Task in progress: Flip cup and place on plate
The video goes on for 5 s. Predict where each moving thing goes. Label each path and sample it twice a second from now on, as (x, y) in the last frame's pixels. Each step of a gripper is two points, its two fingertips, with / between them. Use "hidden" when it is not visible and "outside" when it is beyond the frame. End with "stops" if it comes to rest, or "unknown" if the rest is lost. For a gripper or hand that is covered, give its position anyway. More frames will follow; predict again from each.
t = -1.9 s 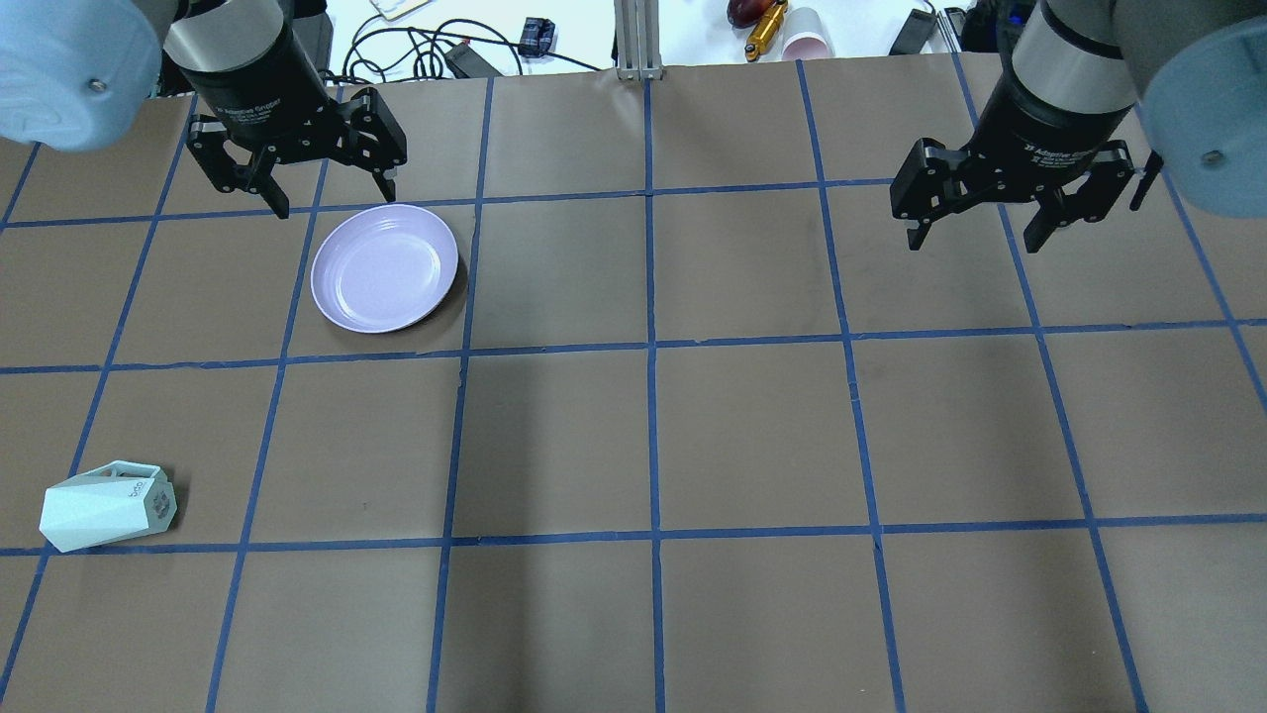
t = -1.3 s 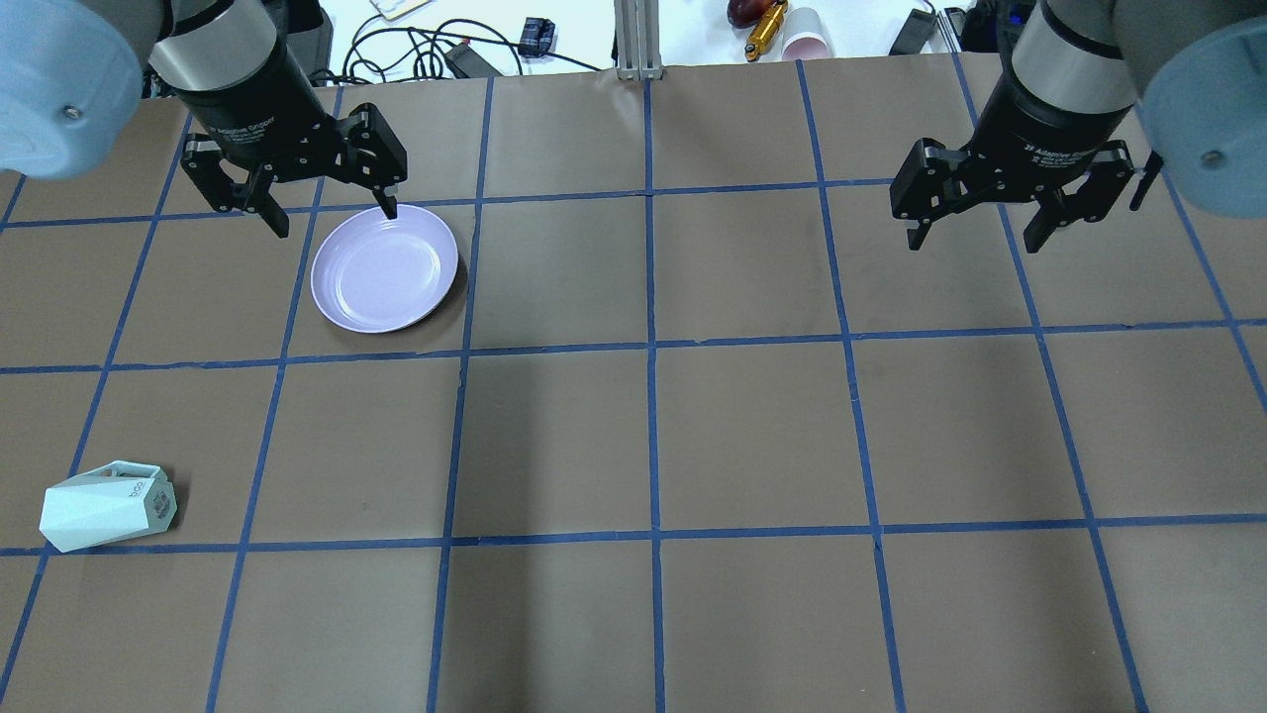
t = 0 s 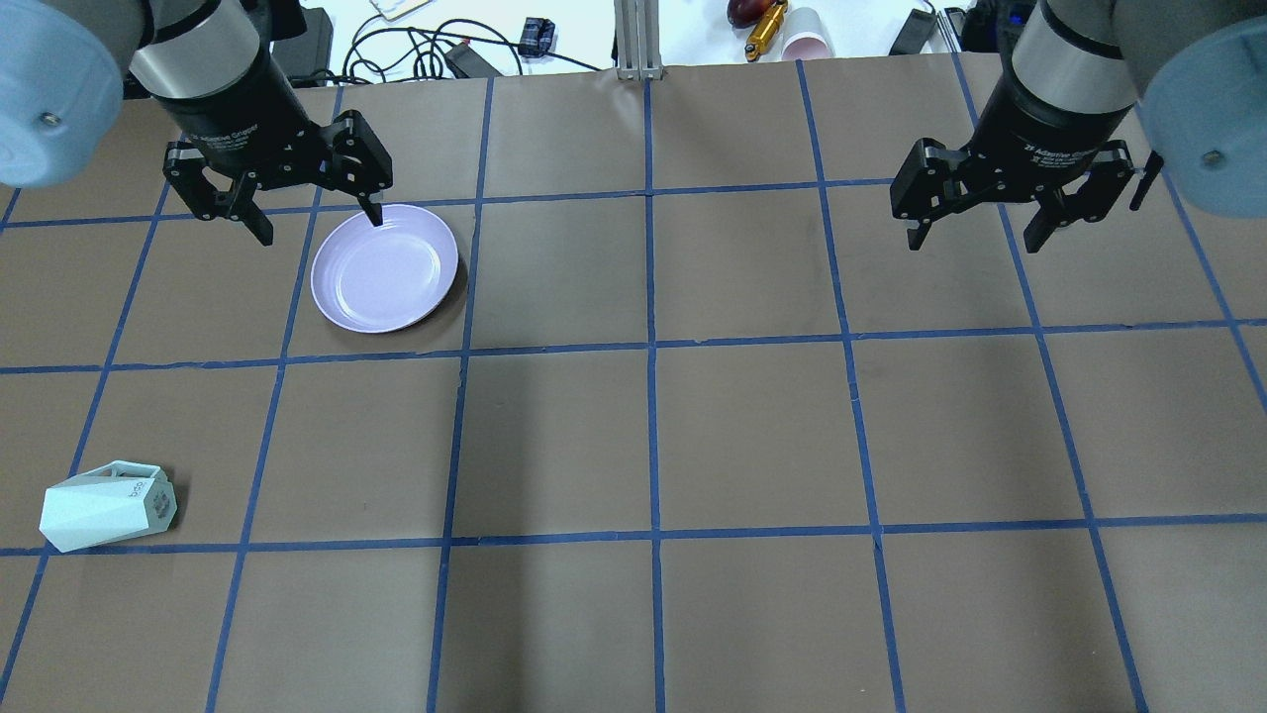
robot's left gripper: (275, 238)/(374, 220) (192, 235)/(290, 207) (88, 257)/(186, 225) outside/(64, 272) outside/(22, 334) outside/(26, 397) (1, 469)/(46, 437) (26, 494)/(64, 461) (47, 507)/(81, 474) (70, 517)/(101, 484) (90, 512)/(117, 478)

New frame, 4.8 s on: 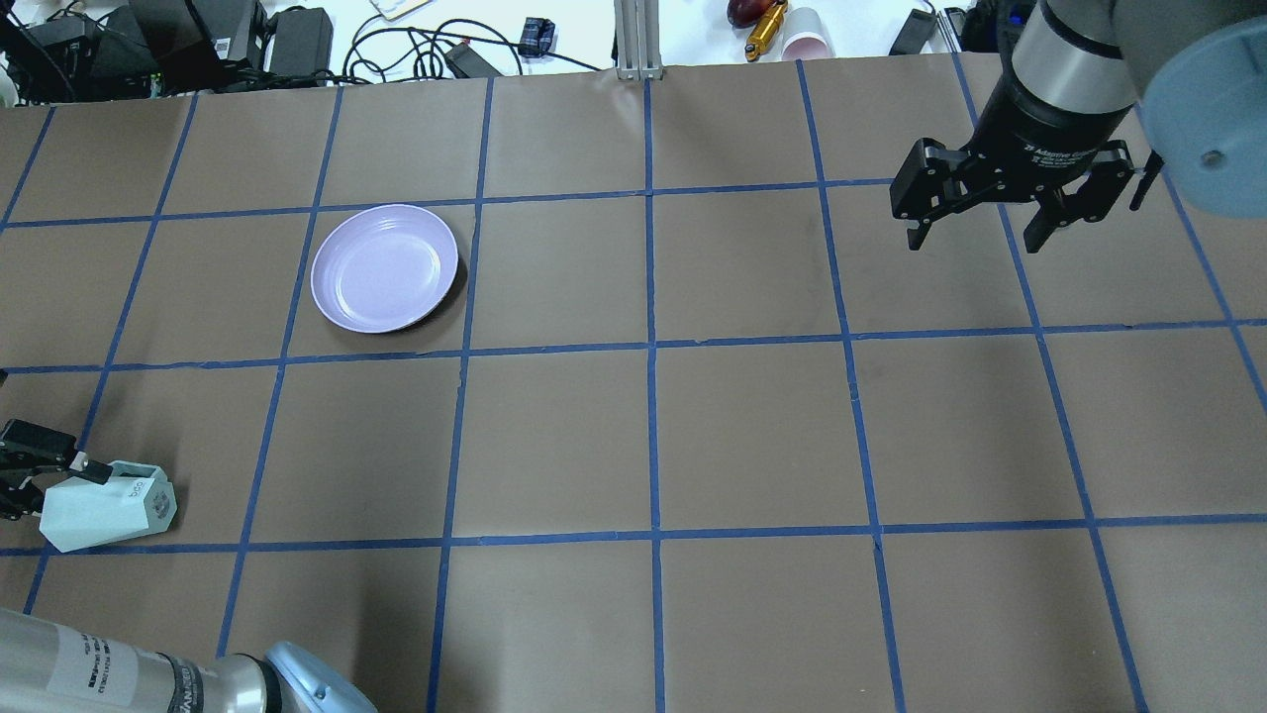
mint green faceted cup: (109, 507) (114, 504) (88, 494) (76, 426) (64, 356) (58, 287) (144, 238) (222, 209) (280, 225) (338, 241) (352, 245)
robot's left gripper: (81, 514)/(111, 480) (103, 505)/(120, 484) (93, 483)/(101, 474) (56, 429)/(61, 425) (51, 374)/(57, 370) (76, 277)/(84, 275) (168, 206)/(177, 206) (254, 192)/(263, 191) (313, 220)/(321, 219) (359, 229)/(366, 229) (375, 233)/(382, 232)

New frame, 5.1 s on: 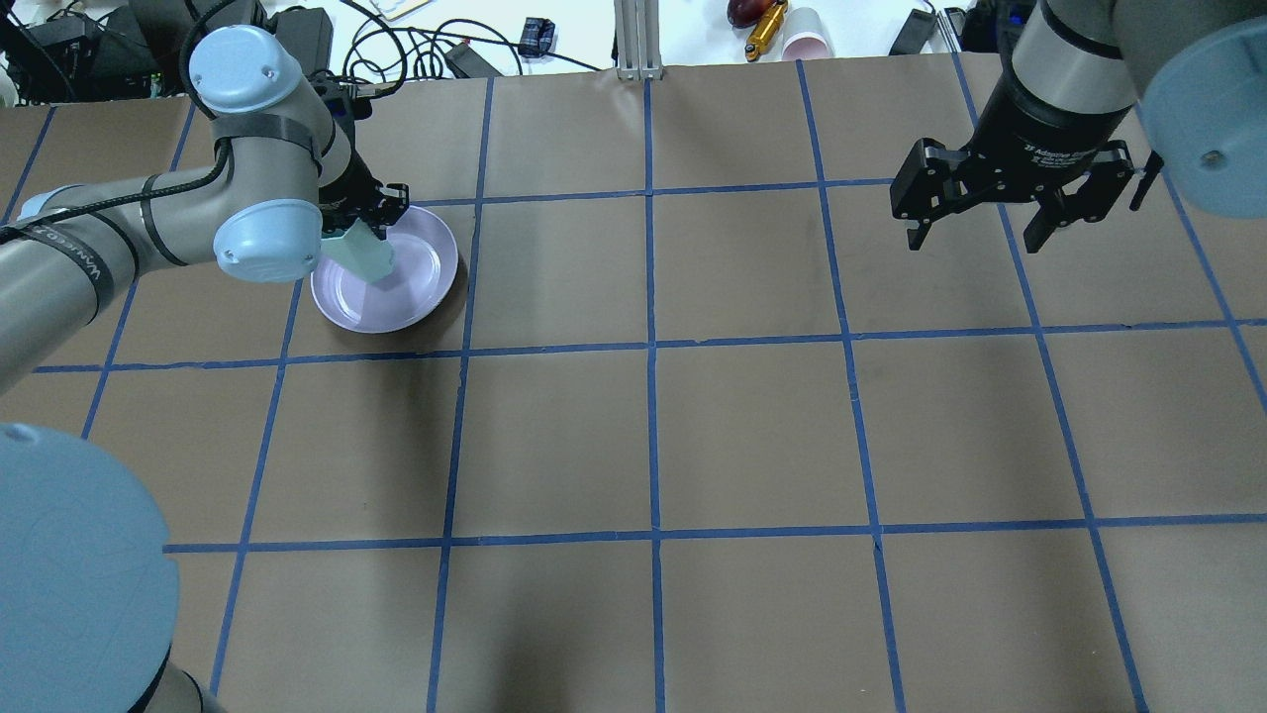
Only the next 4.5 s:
robot's left gripper: (376, 234)/(384, 233) (380, 239)/(388, 238) (371, 243)/(399, 240) (356, 223)/(426, 219) (338, 182)/(416, 178) (311, 178)/(397, 172) (300, 202)/(390, 195) (292, 229)/(385, 223) stops

